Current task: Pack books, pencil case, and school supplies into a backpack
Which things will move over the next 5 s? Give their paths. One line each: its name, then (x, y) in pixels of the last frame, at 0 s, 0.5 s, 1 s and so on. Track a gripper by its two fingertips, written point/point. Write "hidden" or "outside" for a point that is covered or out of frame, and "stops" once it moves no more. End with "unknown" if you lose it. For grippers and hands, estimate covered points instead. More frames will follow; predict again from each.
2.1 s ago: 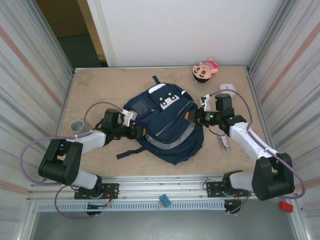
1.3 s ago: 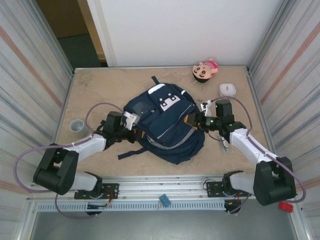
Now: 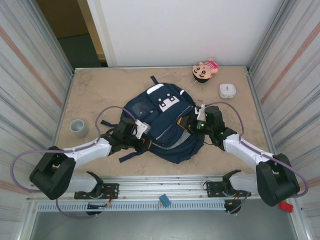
navy blue backpack: (164, 123) (159, 122) (159, 122) (159, 122) (159, 121) (159, 121) (160, 122) (160, 126) (160, 129) stops
robot's left gripper: (151, 142)/(151, 142) (156, 146)/(156, 146) (155, 146)/(156, 146) (160, 145)/(160, 146) (164, 141)/(169, 148) (152, 125)/(159, 141) (153, 128)/(155, 135) (156, 137)/(156, 138) (159, 141)/(160, 143) stops
robot's right gripper: (178, 121)/(179, 122) (177, 120)/(180, 123) (178, 129)/(181, 132) (176, 126)/(177, 127) (176, 119)/(176, 120) (179, 120)/(180, 120) (178, 119)/(178, 120) (180, 114)/(182, 115) (182, 123)/(189, 121) (168, 143)/(176, 139) (168, 141)/(172, 138)

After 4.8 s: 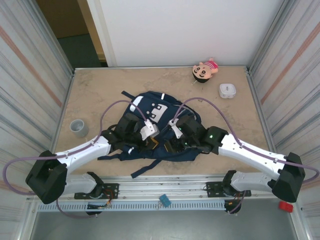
robot's right gripper: (167, 144)/(173, 139) (168, 141)/(171, 138) (178, 135)/(179, 135) (166, 144)/(174, 138) (167, 137)/(170, 136) (173, 137)/(176, 135) (163, 140)/(169, 136) (169, 134)/(171, 133) (175, 136)/(179, 134) (166, 142)/(173, 141) (165, 134)/(170, 134)

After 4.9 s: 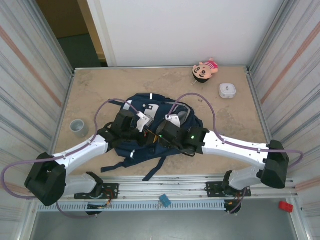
navy blue backpack: (154, 127) (154, 127) (153, 127) (153, 125) (155, 121) (155, 118) (154, 118) (154, 118) (154, 118) (154, 120) (154, 120)
robot's left gripper: (157, 135)/(158, 136) (157, 133)/(158, 134) (156, 134)/(157, 135) (132, 133)/(145, 133) (121, 142)/(134, 137) (124, 122)/(136, 117) (143, 141)/(154, 136) (153, 136)/(162, 130) (158, 131)/(159, 131) (156, 129)/(157, 129) (154, 130)/(155, 129)
robot's right gripper: (163, 136)/(170, 135) (170, 132)/(172, 132) (184, 128)/(184, 128) (183, 138)/(183, 138) (177, 149)/(177, 149) (171, 146)/(171, 145) (175, 138)/(181, 138) (174, 135)/(181, 135) (180, 135)/(189, 134) (173, 137)/(182, 137) (174, 125)/(181, 129)

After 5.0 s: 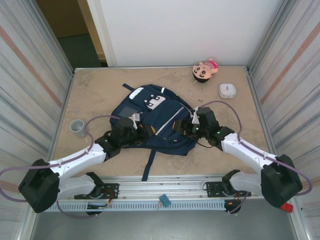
robot's left gripper: (154, 130)/(155, 129) (145, 125)/(155, 126) (148, 126)/(156, 141) (149, 123)/(154, 140) (156, 127)/(157, 129) (157, 131)/(157, 132) (157, 130)/(158, 132) (157, 130)/(158, 131) (157, 129)/(158, 131) (155, 130)/(158, 138) (166, 136)/(168, 145)
robot's right gripper: (174, 125)/(181, 129) (172, 116)/(172, 116) (171, 115)/(172, 115) (169, 116)/(169, 116) (167, 117)/(168, 117) (176, 130)/(183, 130) (167, 140)/(175, 138) (172, 137)/(173, 136) (178, 131)/(178, 131) (174, 139)/(174, 139) (173, 141)/(173, 141)

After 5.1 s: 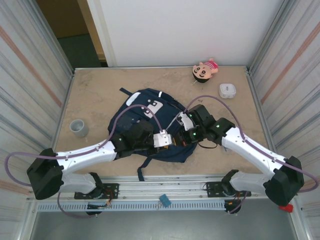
navy blue backpack: (154, 126) (153, 127) (153, 128) (152, 129) (151, 130) (150, 131) (150, 132) (149, 133) (149, 133) (147, 136) (145, 136)
robot's left gripper: (167, 138)/(168, 142) (166, 141)/(167, 142) (165, 142)/(166, 143) (163, 141)/(163, 142) (160, 143)/(160, 147) (172, 137)/(175, 149) (170, 143)/(171, 144) (152, 143)/(154, 147) (167, 133)/(172, 146) (168, 142)/(168, 143) (154, 140)/(156, 149)
robot's right gripper: (174, 141)/(174, 141) (174, 141)/(175, 141) (172, 142)/(175, 141) (175, 139)/(175, 139) (182, 138)/(182, 138) (180, 140)/(180, 140) (184, 138)/(184, 138) (183, 135)/(183, 135) (181, 138)/(181, 138) (182, 137)/(182, 137) (179, 133)/(179, 133)

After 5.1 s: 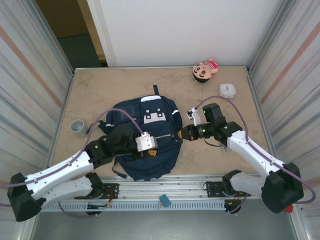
robot's left gripper: (153, 138)/(156, 149) (168, 134)/(172, 149) (165, 138)/(169, 151) (160, 145)/(160, 146) (150, 144)/(150, 145) (150, 145)/(150, 145) (150, 144)/(151, 145) (151, 143)/(151, 144) (151, 143)/(151, 144) (151, 143)/(151, 144) (151, 141)/(152, 144)
robot's right gripper: (179, 133)/(179, 133) (179, 134)/(183, 133) (182, 130)/(189, 129) (185, 130)/(191, 128) (170, 142)/(175, 138) (163, 146)/(168, 141) (161, 145)/(164, 142) (161, 145)/(164, 141) (163, 143)/(163, 143) (173, 129)/(173, 129) (172, 122)/(172, 122)

